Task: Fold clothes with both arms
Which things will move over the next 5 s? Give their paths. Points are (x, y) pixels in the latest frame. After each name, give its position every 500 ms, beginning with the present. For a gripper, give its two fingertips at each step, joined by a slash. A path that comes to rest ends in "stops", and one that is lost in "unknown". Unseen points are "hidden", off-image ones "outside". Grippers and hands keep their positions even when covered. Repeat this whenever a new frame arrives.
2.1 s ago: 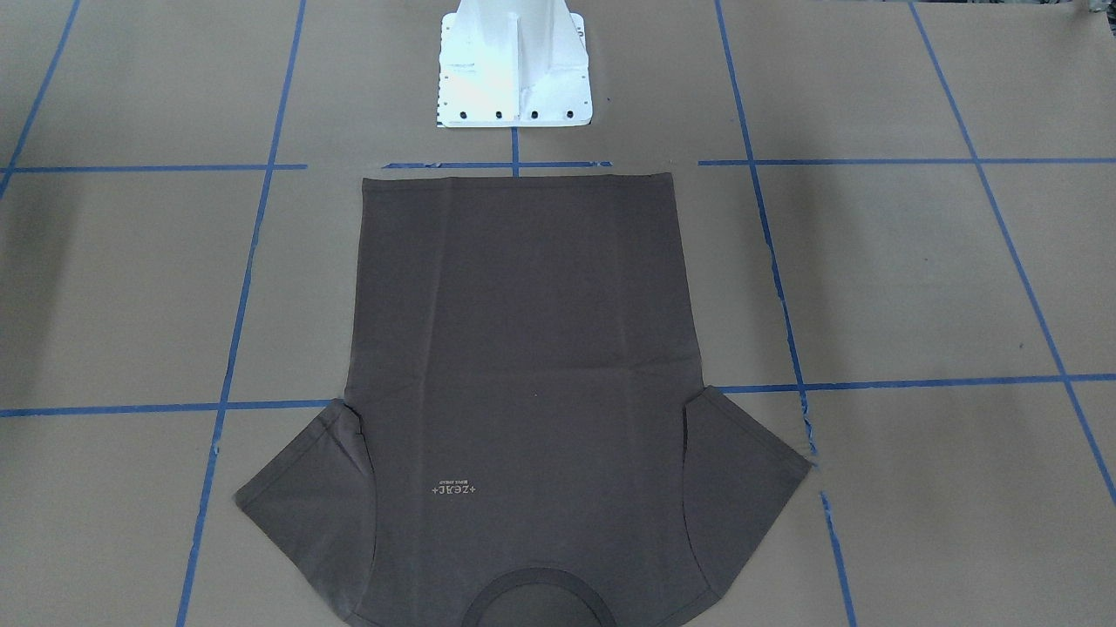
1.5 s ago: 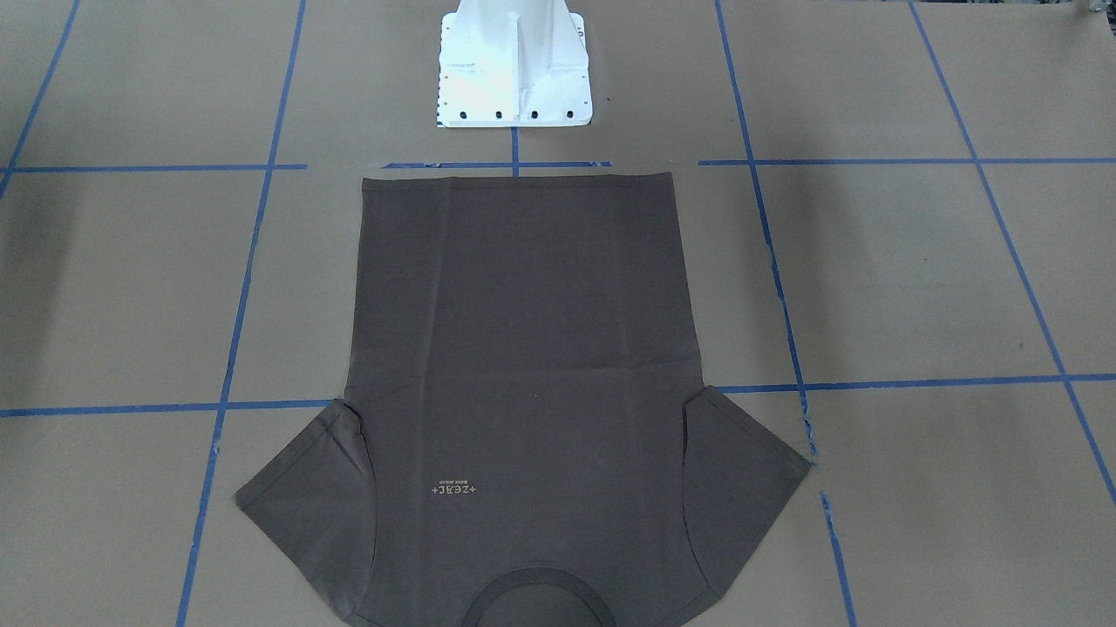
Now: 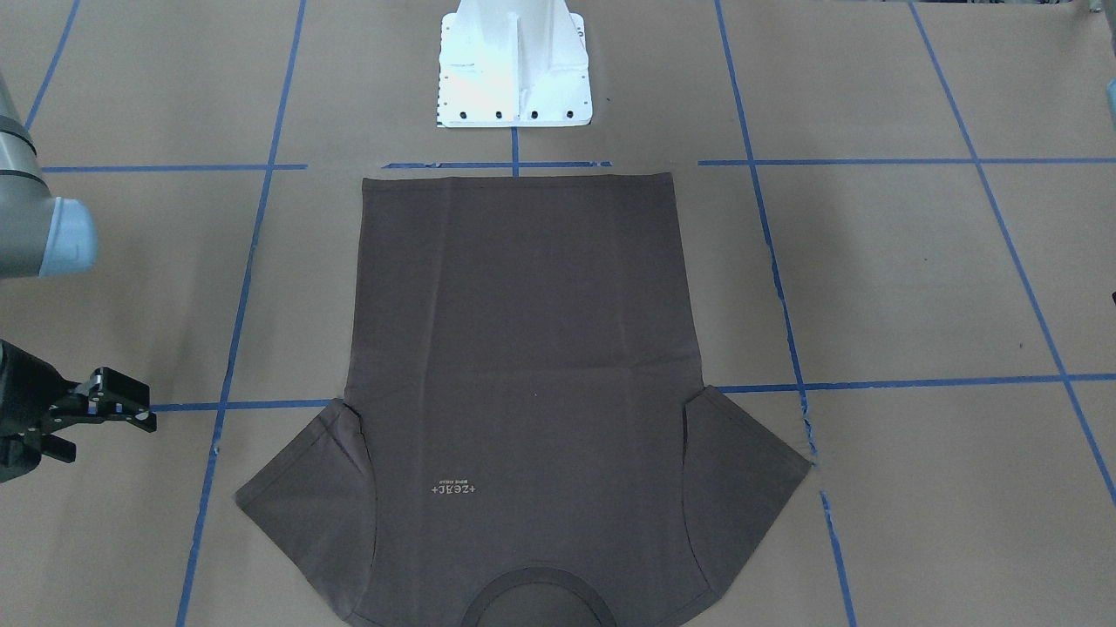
robot's left gripper: outside/(1114, 303) outside/(1112, 309) outside/(1113, 313) outside/(1113, 314) outside/(1113, 315) outside/(1114, 319) outside/(1114, 325) outside outside/(1114, 337) (1033, 402)/(961, 385) (871, 462)/(807, 455)
robot's right gripper: (153, 427)/(78, 455) (244, 476)/(173, 489) (270, 488)/(202, 496) (272, 486)/(210, 493) (259, 490)/(230, 493) (260, 497)/(259, 497) (337, 500)/(336, 500) (436, 478)/(422, 483) (470, 457)/(412, 475) (406, 441)/(334, 457) (317, 409)/(245, 433)

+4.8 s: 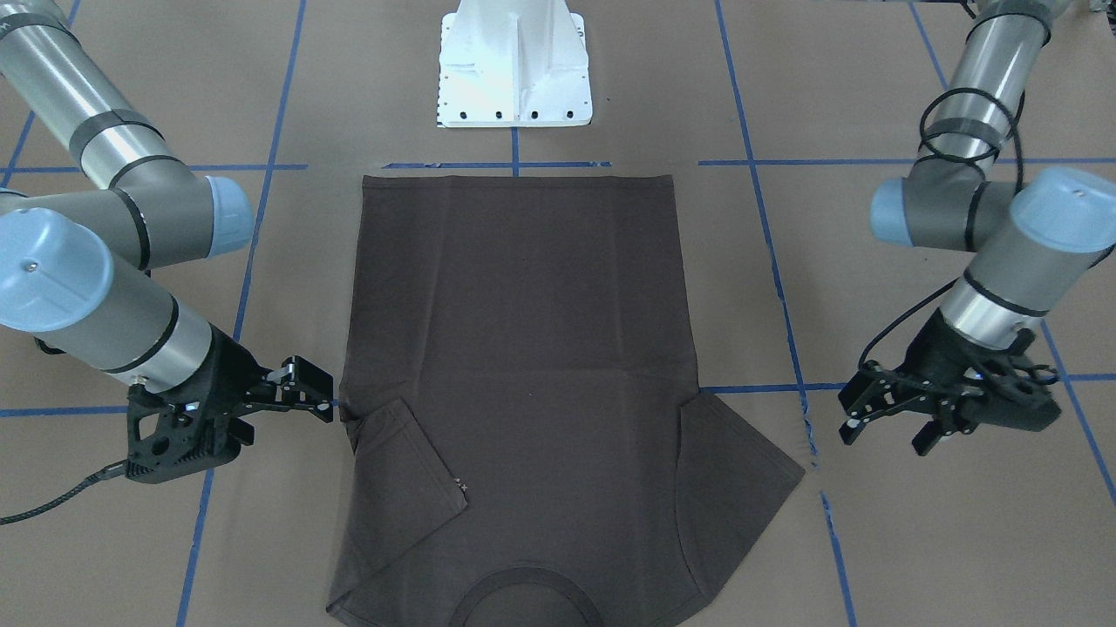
robot's left gripper: (919, 445)/(851, 434) (835, 467)/(774, 467) (818, 465)/(759, 469) (810, 469)/(755, 472) (796, 474)/(762, 476) (770, 480)/(768, 480) (671, 492)/(669, 492) (603, 481)/(601, 482) (605, 477)/(580, 481) (626, 437)/(562, 439) (685, 351)/(620, 345)
robot's right gripper: (332, 418)/(260, 439) (327, 405)/(256, 429) (336, 404)/(265, 428) (335, 405)/(264, 428) (334, 406)/(263, 429) (332, 406)/(261, 429) (330, 407)/(259, 429) (329, 407)/(258, 429) (326, 408)/(256, 430) (349, 372)/(283, 388) (365, 267)/(308, 271)

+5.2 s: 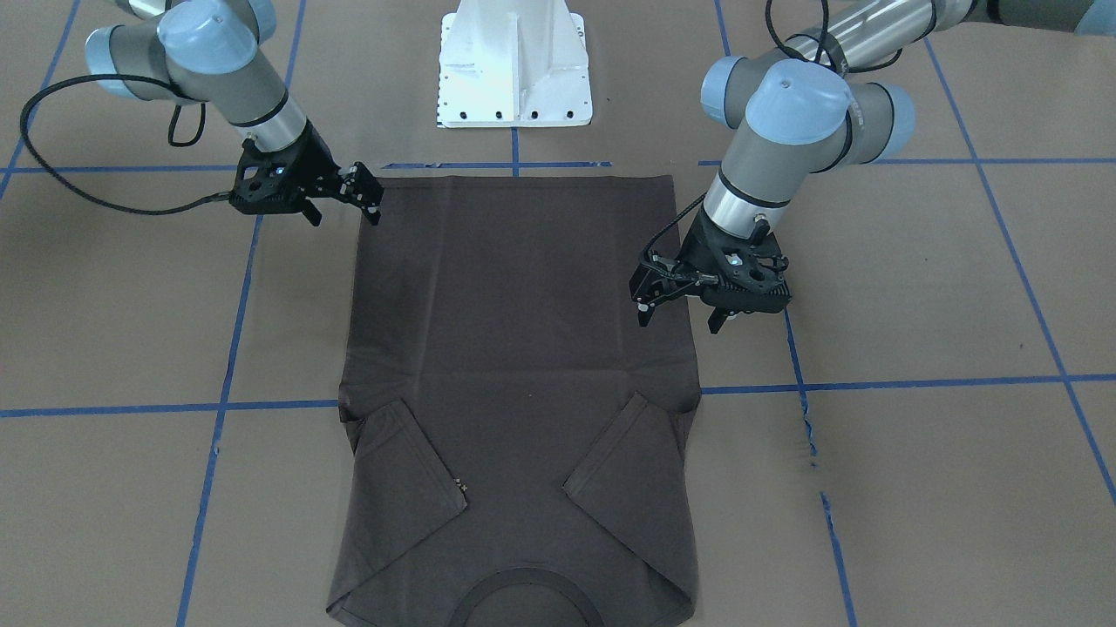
robot's left gripper: (706, 330)/(642, 324) (715, 318)/(652, 311) (715, 317)/(652, 310) (718, 318)/(655, 311) (718, 319)/(656, 312) (726, 308)/(666, 304) (703, 209)/(653, 215) (674, 176)/(630, 187) (674, 177)/(635, 189) (672, 182)/(640, 192) (661, 185)/(649, 189)
robot's right gripper: (376, 223)/(322, 225) (399, 181)/(349, 180) (397, 181)/(350, 180) (390, 184)/(357, 183) (376, 183)/(374, 183) stops

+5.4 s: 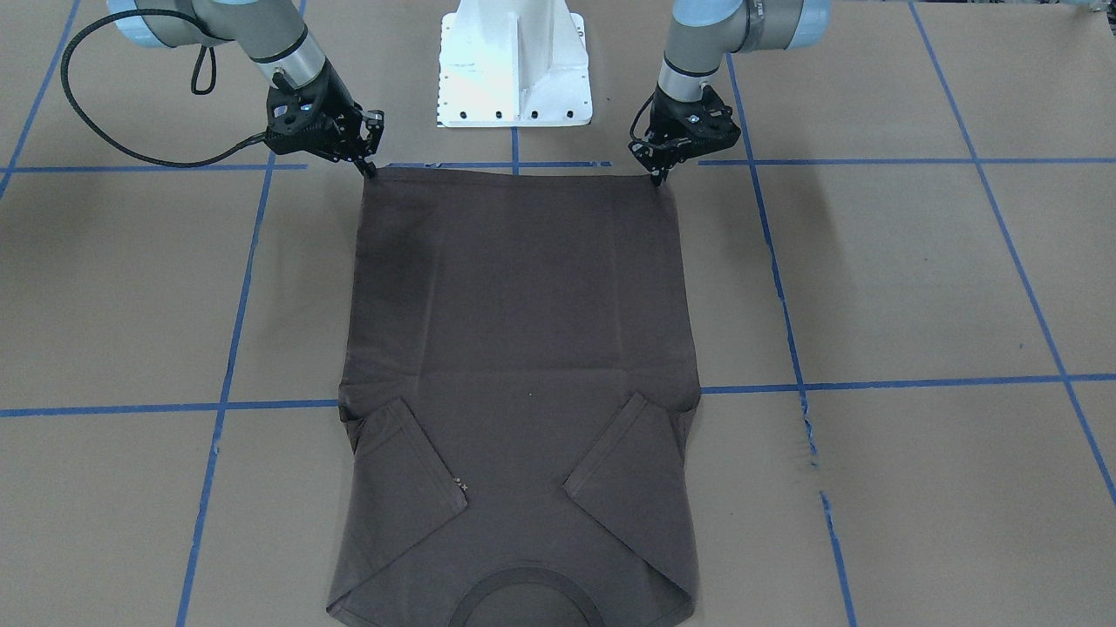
dark brown T-shirt: (518, 406) (521, 369) (525, 333) (527, 278) (529, 241) (532, 272) (534, 309) (537, 346) (537, 359) stops
robot's left gripper: (654, 183)/(653, 183) (634, 142)/(633, 142) (592, 69)/(591, 69) outside (654, 10)/(653, 10) (665, 91)/(664, 90) (688, 191)/(687, 190) (699, 276)/(698, 276) (735, 336)/(734, 336) (730, 363)/(730, 363) (726, 378)/(724, 378)
robot's right gripper: (372, 175)/(371, 175) (371, 157)/(370, 157) (375, 128)/(374, 128) (367, 60)/(366, 61) (348, 30)/(347, 31) (359, 118)/(358, 119) (354, 261)/(353, 262) (349, 371)/(348, 371) (348, 409)/(347, 409) (367, 439)/(366, 439) (376, 450)/(375, 450)

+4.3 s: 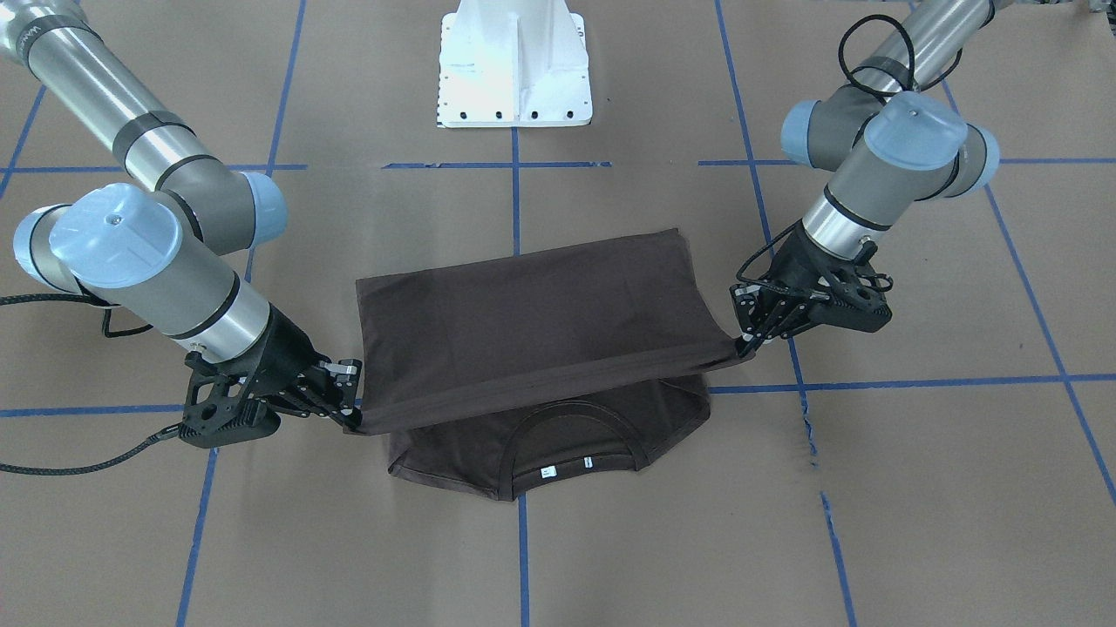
dark brown T-shirt: (537, 364) (537, 364) (537, 364) (538, 364) (539, 364) (539, 364) (539, 364) (536, 363) (520, 347) (487, 304) (454, 260)
robot's left gripper: (740, 351)/(739, 351) (724, 374)/(723, 374) (727, 380)/(720, 379) (752, 376)/(697, 367) (781, 355)/(719, 347) (782, 350)/(719, 343) (781, 350)/(718, 342) (780, 350)/(717, 342) (777, 350)/(714, 341) stops
robot's right gripper: (356, 422)/(355, 422) (374, 448)/(373, 448) (380, 449)/(369, 450) (394, 410)/(333, 422) (378, 340)/(321, 347) (388, 315)/(335, 320) (400, 301)/(349, 306) (391, 301)/(375, 303) (371, 263)/(369, 264) (355, 143)/(354, 143) (362, 110)/(342, 118)

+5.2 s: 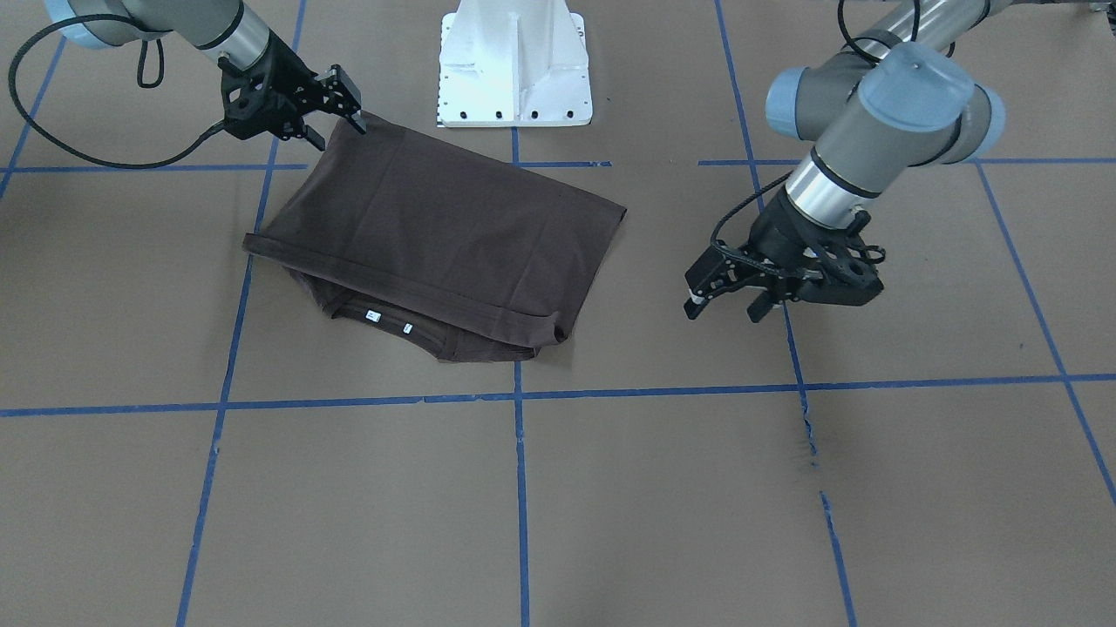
dark brown T-shirt: (439, 240) (439, 240) (439, 240) (438, 240) (438, 240) (467, 253) (491, 289) (513, 332) (529, 363) stops
robot's left gripper: (746, 318)/(688, 315) (640, 228)/(597, 244) (632, 198)/(593, 222) (627, 204)/(593, 225) (610, 217)/(608, 218) (635, 248)/(634, 248) (677, 355)/(675, 356) (640, 465)/(639, 466) (634, 503)/(631, 504) (661, 495)/(609, 508) (693, 408)/(632, 418)
robot's right gripper: (363, 134)/(325, 150) (342, 176)/(290, 197) (343, 187)/(290, 208) (343, 188)/(290, 209) (342, 187)/(289, 208) (341, 188)/(288, 209) (340, 189)/(287, 209) (340, 191)/(287, 211) (341, 194)/(288, 214) (344, 202)/(289, 218) (405, 216)/(343, 222)

